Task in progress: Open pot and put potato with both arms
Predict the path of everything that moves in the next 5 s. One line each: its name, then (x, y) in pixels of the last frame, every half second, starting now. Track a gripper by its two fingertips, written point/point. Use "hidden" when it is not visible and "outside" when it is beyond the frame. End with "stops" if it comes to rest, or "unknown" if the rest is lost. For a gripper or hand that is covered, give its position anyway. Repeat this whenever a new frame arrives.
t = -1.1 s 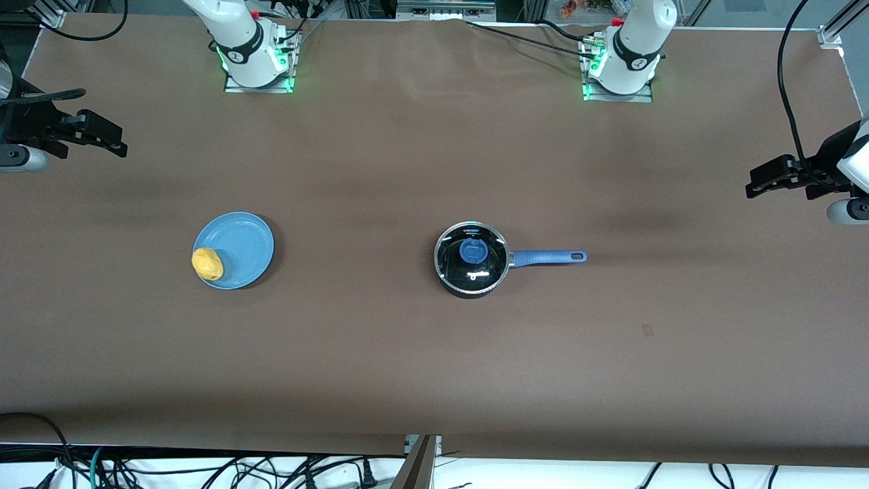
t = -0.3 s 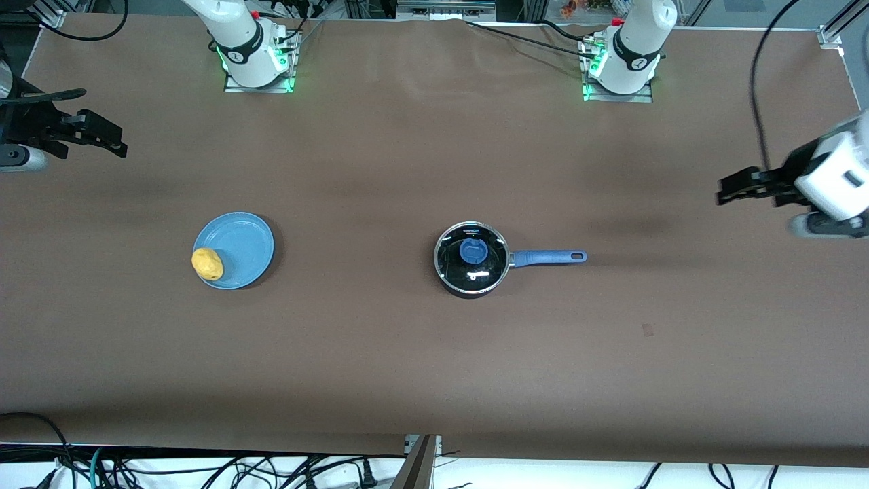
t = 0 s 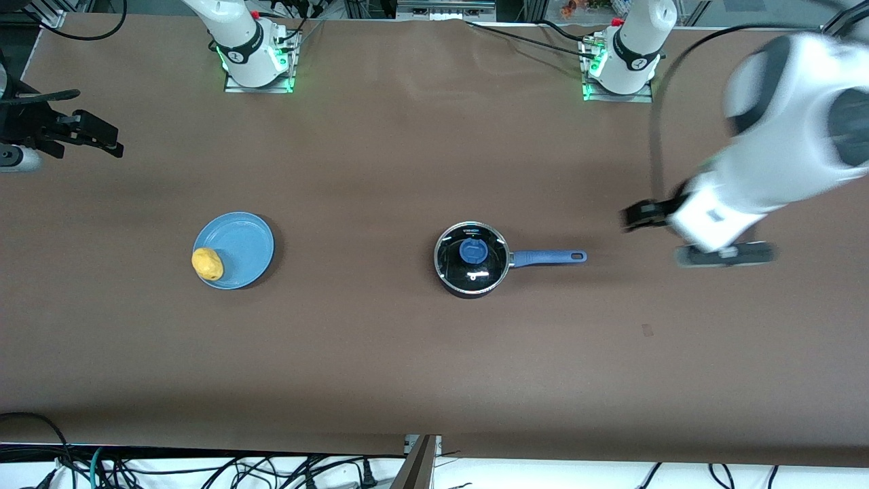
robot's left gripper: (624, 228)/(674, 226) (504, 251)/(548, 246) (455, 254)/(495, 252) (455, 259)/(495, 257) (451, 254)/(488, 253) (454, 245)/(483, 245) (451, 245)/(489, 245) (458, 251)/(493, 251) (460, 255)/(494, 254) stops
robot's right gripper: (64, 153)/(118, 152) (63, 153)/(117, 152) (65, 154)/(118, 153) (65, 154)/(119, 154) (65, 159)/(118, 159) (82, 176)/(130, 177) (71, 180)/(117, 181) (126, 213)/(166, 211) (171, 267)/(207, 253) (183, 275)/(217, 259) (190, 274)/(215, 262)

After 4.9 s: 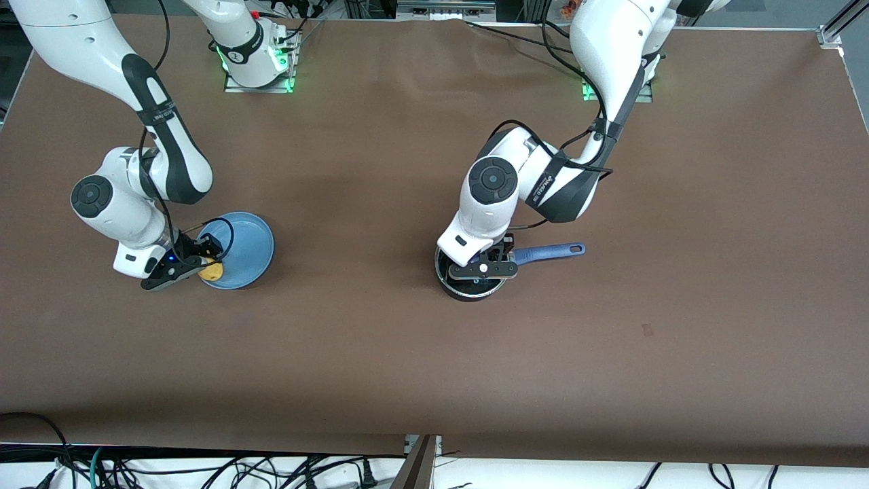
yellow potato: (209, 268) (208, 269) (226, 263) (288, 250) (404, 244) (456, 263) (470, 277) stops
glass lid with blue knob: (472, 261) (479, 265) (596, 287) (684, 285) (701, 277) stops
robot's left gripper: (461, 256)/(488, 256) (469, 259)/(498, 258) (578, 291)/(609, 295) (694, 280)/(722, 287) (703, 275)/(729, 277) (707, 275)/(744, 277) (784, 233)/(837, 238) (783, 172)/(843, 174) (760, 179)/(818, 178) stops
robot's right gripper: (186, 274)/(217, 260) (195, 272)/(215, 264) (208, 269)/(228, 263) (269, 258)/(291, 257) (402, 238)/(422, 245) (448, 243)/(475, 257) (389, 257)/(421, 279) (266, 238)/(307, 257) (142, 190)/(186, 201) (98, 149)/(148, 156) (78, 142)/(133, 147)

